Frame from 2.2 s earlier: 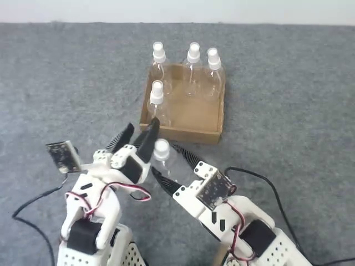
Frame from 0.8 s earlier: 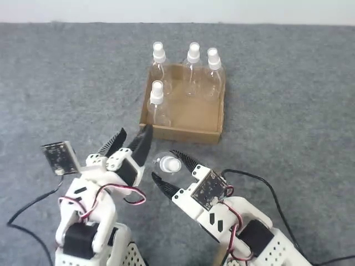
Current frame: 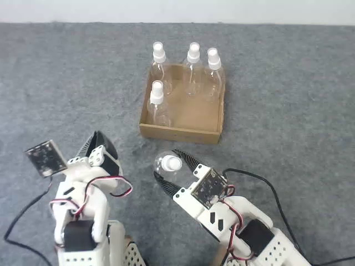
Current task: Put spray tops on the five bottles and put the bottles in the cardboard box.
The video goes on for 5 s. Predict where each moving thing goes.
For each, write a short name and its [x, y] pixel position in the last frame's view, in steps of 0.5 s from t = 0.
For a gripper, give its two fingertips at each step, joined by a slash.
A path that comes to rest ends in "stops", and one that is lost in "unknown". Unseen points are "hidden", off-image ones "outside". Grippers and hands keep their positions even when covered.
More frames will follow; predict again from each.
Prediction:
clear spray bottle with white top: [168, 163] [168, 163] [173, 159] [182, 150] [187, 144] [189, 125] [197, 104] [195, 102] [194, 106] stops
left gripper: [95, 131]/[99, 131] [100, 139]/[104, 138] [103, 142]/[107, 141] stops
right gripper: [154, 171]/[172, 150] [154, 171]/[172, 150] [157, 166]/[177, 145] [166, 158]/[188, 137] [169, 152]/[193, 129] [172, 131]/[197, 110] [183, 107]/[206, 96] [182, 105]/[206, 96] [181, 108]/[205, 100] stops

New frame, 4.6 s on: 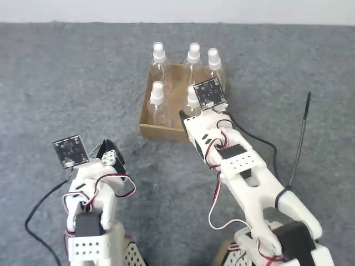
clear spray bottle with white top: [194, 108] [194, 108] [197, 108] [200, 108] [203, 108] stops
right gripper: [181, 110]/[204, 101] [181, 110]/[204, 101] [184, 110]/[207, 102] [188, 109]/[211, 103] [190, 113]/[213, 106] [190, 122]/[213, 113] [193, 125]/[214, 116] [195, 126]/[215, 117] [197, 125]/[211, 117] [199, 122]/[207, 119] [201, 117]/[209, 115]

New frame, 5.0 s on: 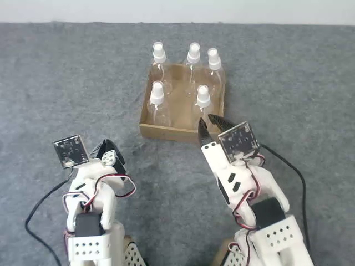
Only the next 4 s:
left gripper: [104, 140]/[107, 139] [104, 140]/[107, 139] [104, 138]/[107, 138] [103, 135]/[106, 135] [104, 137]/[106, 136] [105, 143]/[108, 143] [106, 153]/[110, 152] [108, 164]/[111, 163] [109, 169]/[112, 168]
right gripper: [201, 117]/[209, 115] [204, 120]/[211, 116] [211, 115]/[218, 112] [235, 105]/[243, 103] [257, 117]/[264, 117] [254, 152]/[261, 153] [257, 177]/[263, 178] [264, 187]/[270, 188] [265, 189]/[271, 190]

